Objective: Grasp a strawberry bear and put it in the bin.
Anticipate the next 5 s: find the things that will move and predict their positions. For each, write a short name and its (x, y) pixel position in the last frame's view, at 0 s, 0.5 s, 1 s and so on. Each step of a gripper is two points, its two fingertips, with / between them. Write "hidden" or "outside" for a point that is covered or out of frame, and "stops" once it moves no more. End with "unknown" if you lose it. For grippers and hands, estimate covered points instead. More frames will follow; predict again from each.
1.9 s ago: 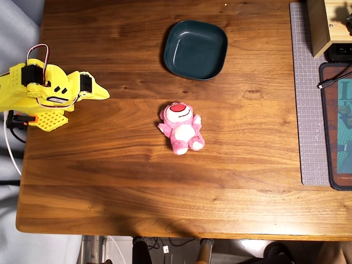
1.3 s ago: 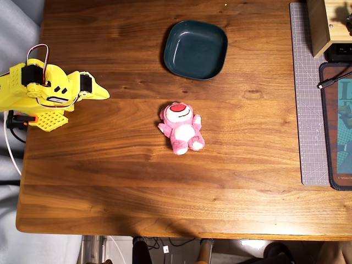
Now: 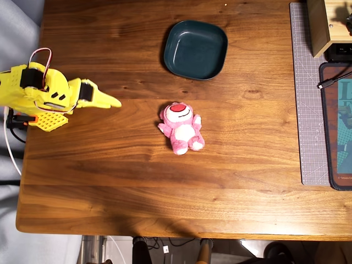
pink plush bear: (182, 128) (182, 128) (182, 128) (182, 128) (182, 128) (182, 128) (183, 128) (182, 129) (183, 130) (177, 128) (179, 103)
yellow robot gripper: (120, 104)/(110, 107) (121, 95)/(112, 100) (144, 97)/(120, 100) (168, 111)/(142, 111) (192, 126)/(163, 123) (191, 119)/(164, 118) (188, 131)/(164, 128) (197, 125)/(167, 122) (198, 131)/(170, 127) (187, 126)/(168, 124) (183, 95)/(172, 97)

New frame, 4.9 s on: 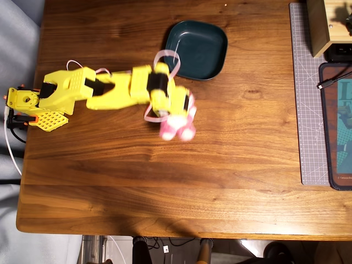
pink plush bear: (178, 114) (186, 56) (190, 42) (195, 31) (196, 33) (192, 49) (190, 55) stops
yellow robot gripper: (182, 108)/(171, 109) (187, 46)/(177, 52) (194, 35)/(179, 43) (200, 26)/(181, 37) (206, 21)/(182, 37) (211, 15)/(187, 37) (195, 29)/(176, 48) (165, 55)/(154, 65) (135, 81)/(133, 83) (113, 90)/(111, 91) (108, 98)/(106, 100)

